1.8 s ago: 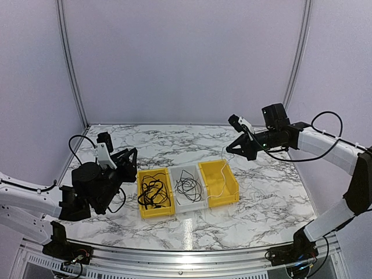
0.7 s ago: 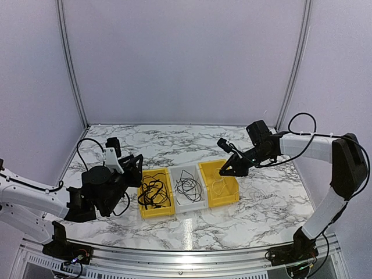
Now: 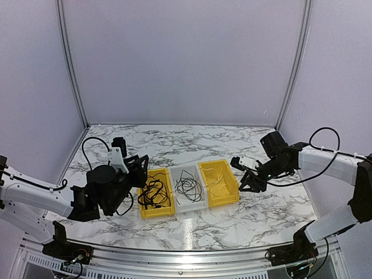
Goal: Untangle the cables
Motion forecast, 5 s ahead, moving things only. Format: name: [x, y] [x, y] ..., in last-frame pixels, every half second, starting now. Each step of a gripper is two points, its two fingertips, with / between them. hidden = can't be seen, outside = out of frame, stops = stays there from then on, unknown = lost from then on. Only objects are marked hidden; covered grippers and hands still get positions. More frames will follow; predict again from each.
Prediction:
thin white cable: [253, 195] [253, 195] [251, 194] [248, 169] [253, 141] [266, 101] [285, 65] [269, 86] [250, 113] [233, 141] [222, 163]
long thin white cable: [255, 199] [255, 199] [255, 199] [250, 194] [249, 191] [249, 198] [252, 215] [249, 218] stops
robot's left gripper: [138, 158]/[147, 158] [141, 157]/[150, 157] [148, 155]/[158, 157] [209, 157]/[223, 168] [252, 160]/[259, 167] [253, 190]/[255, 193] [252, 210]/[253, 211] [249, 211]/[255, 219] [231, 210]/[239, 220] [208, 215]/[216, 225] [197, 211]/[206, 219]
robot's right gripper: [240, 189]/[242, 182] [241, 194]/[243, 189] [245, 182]/[245, 182] [250, 129]/[250, 129] [257, 106]/[257, 106] [280, 36]/[280, 36] [297, 2]/[297, 2] [281, 27]/[281, 27] [260, 71]/[261, 71] [241, 103]/[241, 103] [226, 129]/[226, 129]

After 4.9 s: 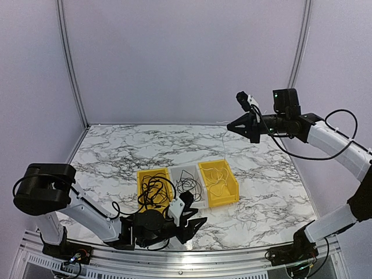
thin white cable: [222, 161] [220, 175] [219, 184] stops
long thin white cable: [249, 219] [249, 219] [249, 219] [249, 219] [249, 219] [249, 219] [249, 219] [249, 219] [237, 201] [231, 185] [238, 176]
robot's left gripper: [197, 211]/[206, 220] [193, 209]/[202, 217] [192, 208]/[202, 215] [192, 207]/[201, 215] [193, 207]/[203, 214] [199, 206]/[209, 213] [192, 206]/[202, 213] [192, 205]/[202, 212] [194, 206]/[206, 215] [219, 176]/[237, 188] [235, 183]/[240, 187]
robot's right gripper: [228, 128]/[228, 128] [220, 149]/[221, 149] [214, 172]/[214, 172] [217, 171]/[219, 167] [225, 167]/[227, 163] [244, 193]/[245, 186] [238, 215]/[238, 207] [235, 216]/[235, 214] [229, 186]/[229, 186] [226, 159]/[226, 159] [226, 143]/[226, 143]

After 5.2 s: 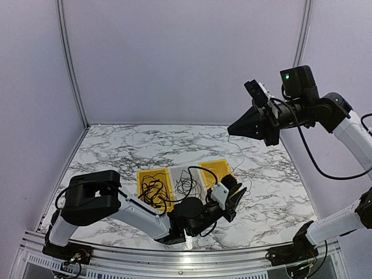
long thin white cable: [240, 173] [250, 147] [250, 138] [242, 145] [234, 152] [231, 155] [230, 156] [229, 156] [230, 154] [234, 140] [233, 141]
robot's left gripper: [241, 185]/[245, 189] [240, 199]/[242, 201] [216, 200]/[227, 209] [201, 176]/[215, 181] [207, 170]/[213, 172] [215, 167]/[220, 168] [208, 175]/[214, 176] [213, 178]/[220, 181] [219, 166]/[220, 167] [220, 169]/[220, 169] [214, 173]/[221, 176]
robot's right gripper: [229, 132]/[229, 132] [247, 86]/[247, 85] [235, 101]/[235, 101] [230, 108]/[230, 108] [228, 111]/[228, 111] [229, 112]/[229, 112] [229, 112]/[229, 112] [229, 112]/[229, 112] [228, 113]/[228, 113] [232, 103]/[232, 103] [233, 98]/[233, 98]

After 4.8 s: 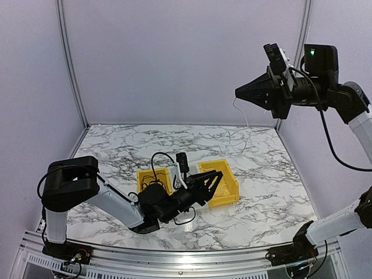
long thin white cable: [236, 134] [228, 148] [230, 150] [231, 149] [231, 141] [236, 119] [239, 115] [235, 154] [226, 174] [223, 179] [219, 180]
robot's left gripper: [215, 172]/[221, 174] [214, 171]/[221, 174] [218, 162]/[222, 163] [220, 165]/[221, 165] [215, 185]/[215, 185] [208, 198]/[208, 198] [205, 193]/[205, 193] [211, 177]/[211, 177] [214, 171]/[214, 171] [212, 171]/[219, 170] [196, 161]/[208, 160]
robot's right gripper: [236, 93]/[236, 93] [230, 102]/[230, 102] [228, 106]/[228, 106] [230, 101]/[230, 101] [238, 69]/[238, 69] [258, 29]/[258, 29] [272, 22]/[272, 22] [239, 109]/[239, 109] [222, 143]/[222, 143] [219, 160]/[219, 160] [220, 166]/[222, 163]

